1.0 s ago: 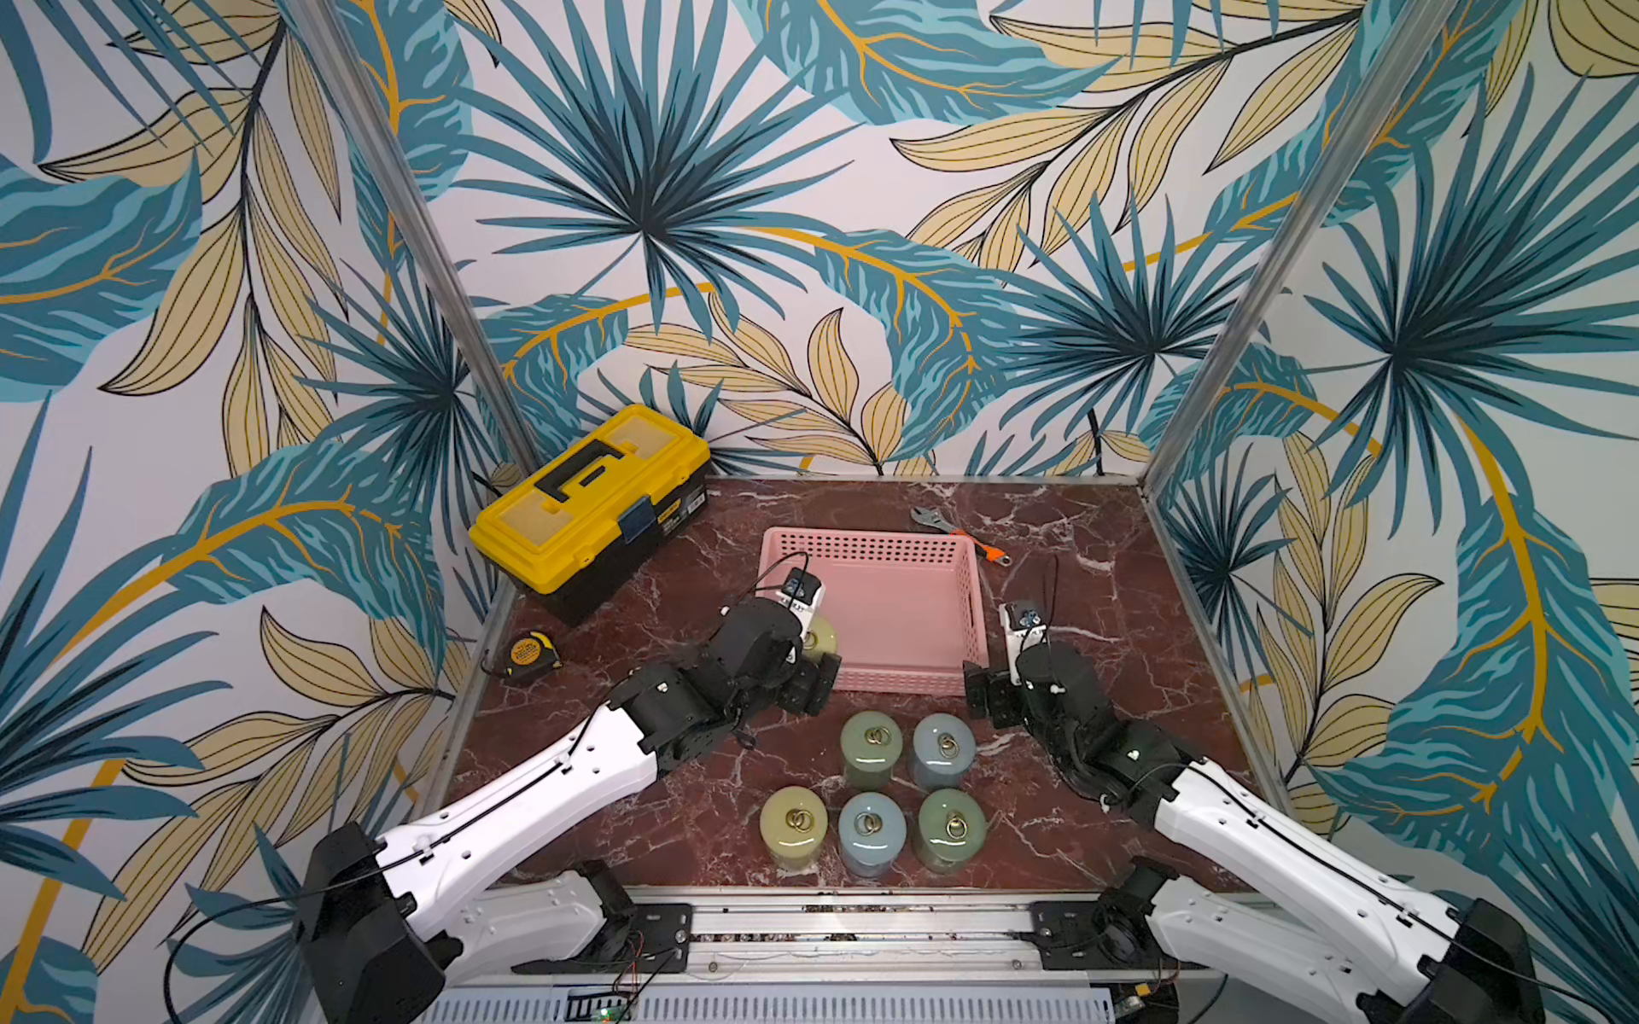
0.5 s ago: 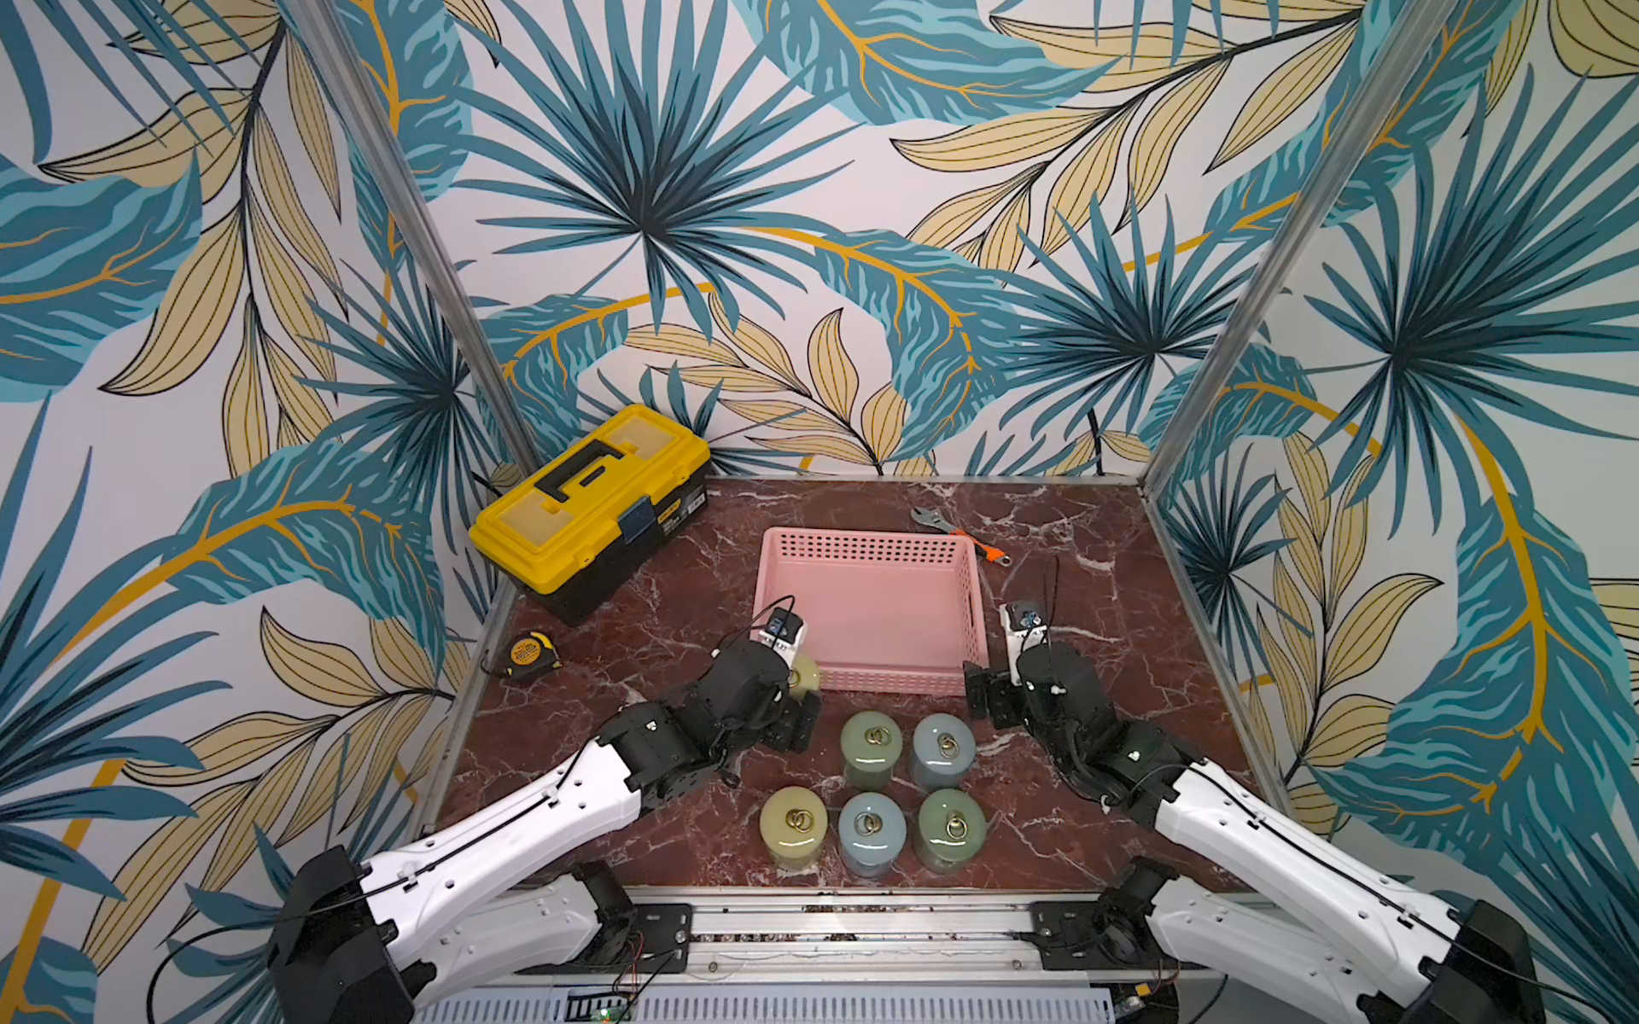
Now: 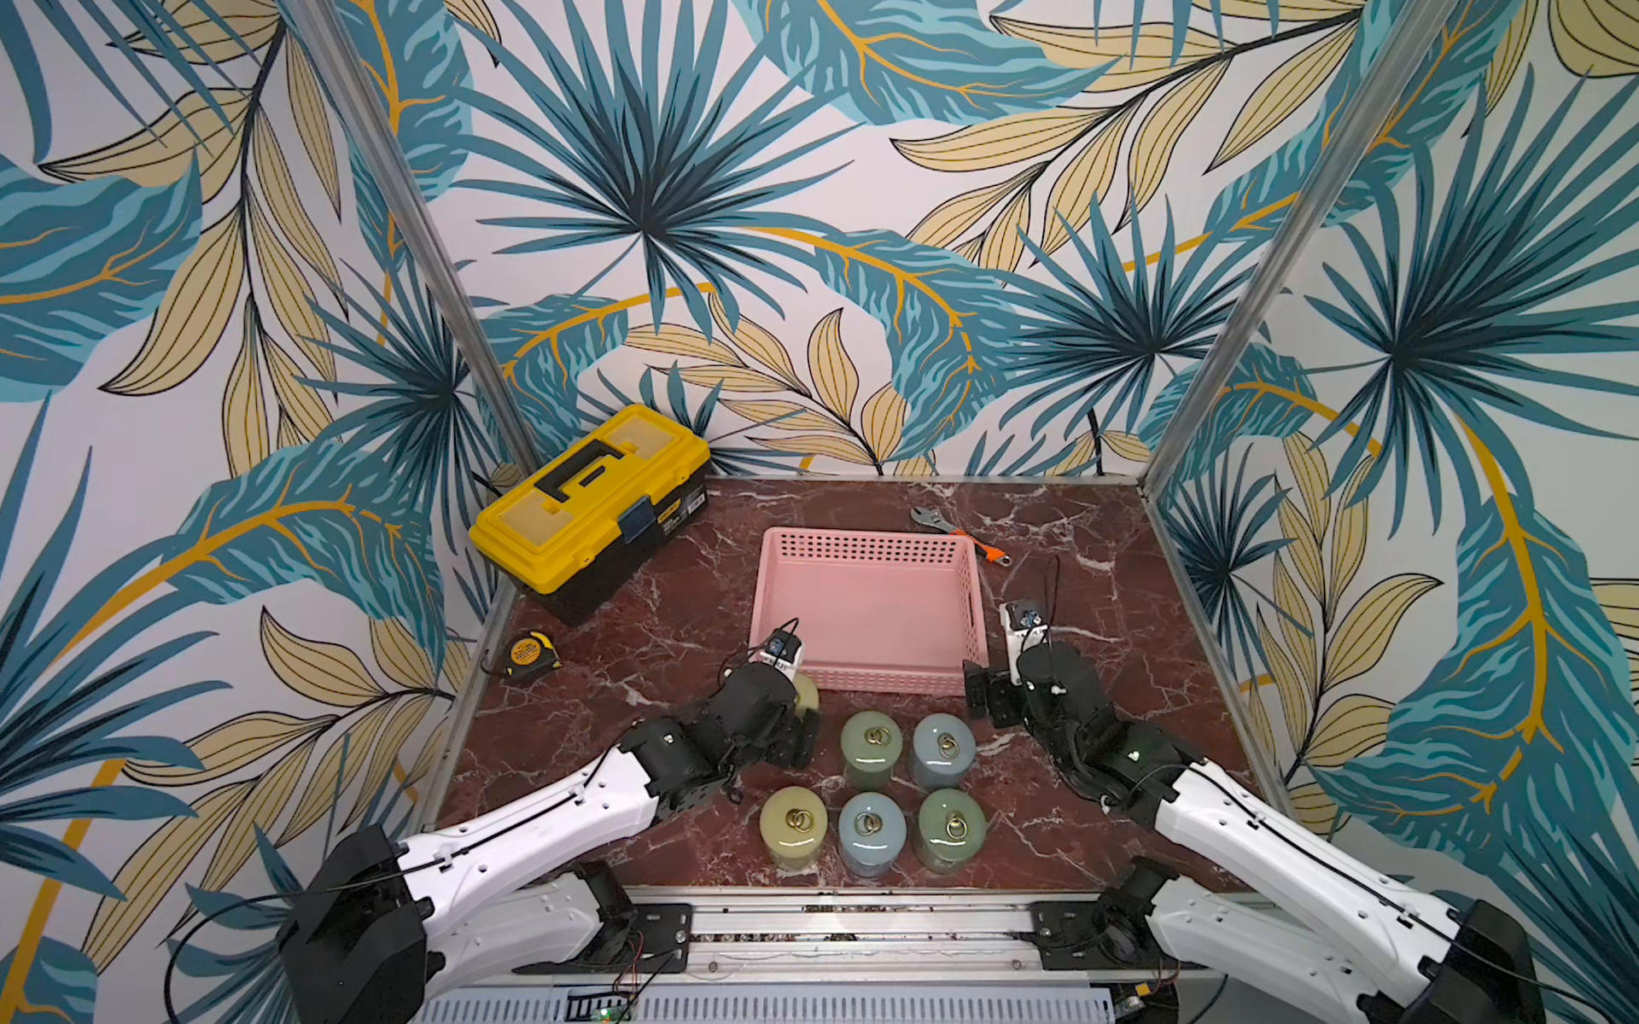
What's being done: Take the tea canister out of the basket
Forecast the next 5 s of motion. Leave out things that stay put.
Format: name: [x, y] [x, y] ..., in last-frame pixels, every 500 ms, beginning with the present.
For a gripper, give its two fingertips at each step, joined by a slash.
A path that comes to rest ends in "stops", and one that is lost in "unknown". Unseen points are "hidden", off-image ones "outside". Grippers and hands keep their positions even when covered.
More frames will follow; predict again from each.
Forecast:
yellow tea canister: [789, 699] [791, 712] [794, 720] [796, 726] stops
left gripper: [761, 689]/[817, 714] [763, 701]/[822, 724] [765, 708]/[824, 729] [766, 712]/[825, 732] [755, 704]/[823, 725] [727, 681]/[813, 698] [687, 643]/[783, 651] [651, 614]/[743, 622] [586, 596]/[673, 604] stops
right gripper: [971, 663]/[1009, 650] [971, 663]/[1009, 650] [971, 663]/[1009, 650] [971, 663]/[1009, 650] [969, 663]/[1009, 650] [970, 664]/[1015, 651] [983, 669]/[1034, 654] [1007, 671]/[1055, 653] [1045, 658]/[1096, 648] [1055, 635]/[1106, 631] [1055, 621]/[1105, 622]

